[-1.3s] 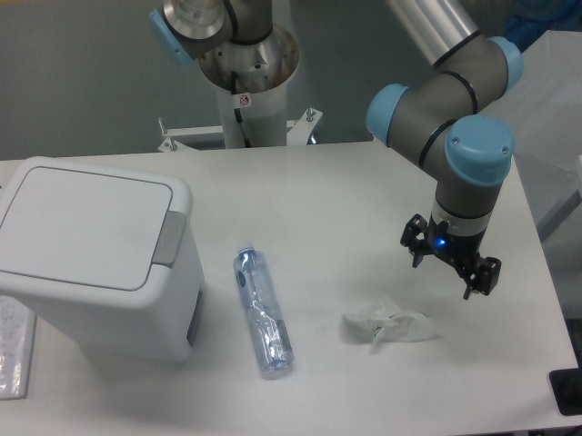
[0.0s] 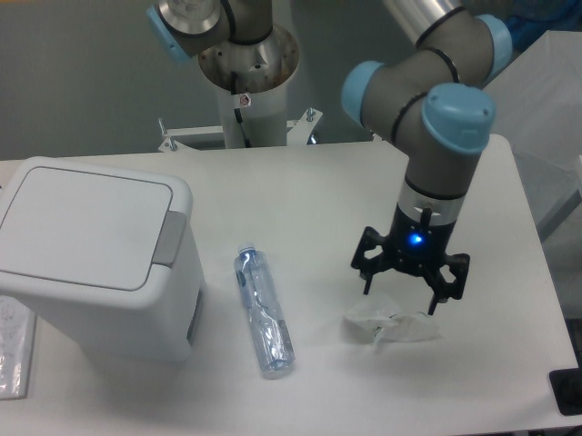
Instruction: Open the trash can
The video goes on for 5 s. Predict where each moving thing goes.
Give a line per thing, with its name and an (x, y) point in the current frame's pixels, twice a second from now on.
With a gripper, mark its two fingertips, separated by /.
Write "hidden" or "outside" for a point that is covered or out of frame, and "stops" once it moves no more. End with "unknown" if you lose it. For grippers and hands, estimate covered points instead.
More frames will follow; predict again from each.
white trash can lid: (82, 227) (82, 227) (82, 227) (82, 227) (82, 227) (82, 227) (82, 227) (82, 227) (82, 227) (44, 200) (18, 185)
gripper: (430, 311)/(370, 293) (351, 318)/(284, 298) (283, 300)/(210, 275) (236, 300)/(163, 278) (216, 286)/(145, 267) (226, 260)/(160, 240) (241, 259)/(176, 242) (240, 259)/(175, 241) (240, 262)/(175, 244) (241, 262)/(176, 244) (276, 257)/(208, 242)

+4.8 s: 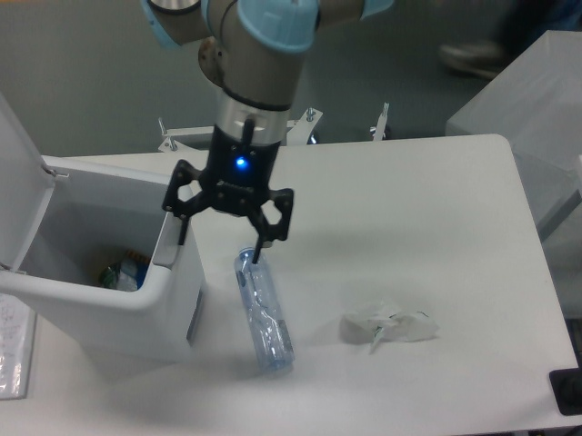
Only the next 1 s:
gripper: (245, 261)/(179, 244) (384, 267)/(316, 255) (458, 299)/(393, 284)

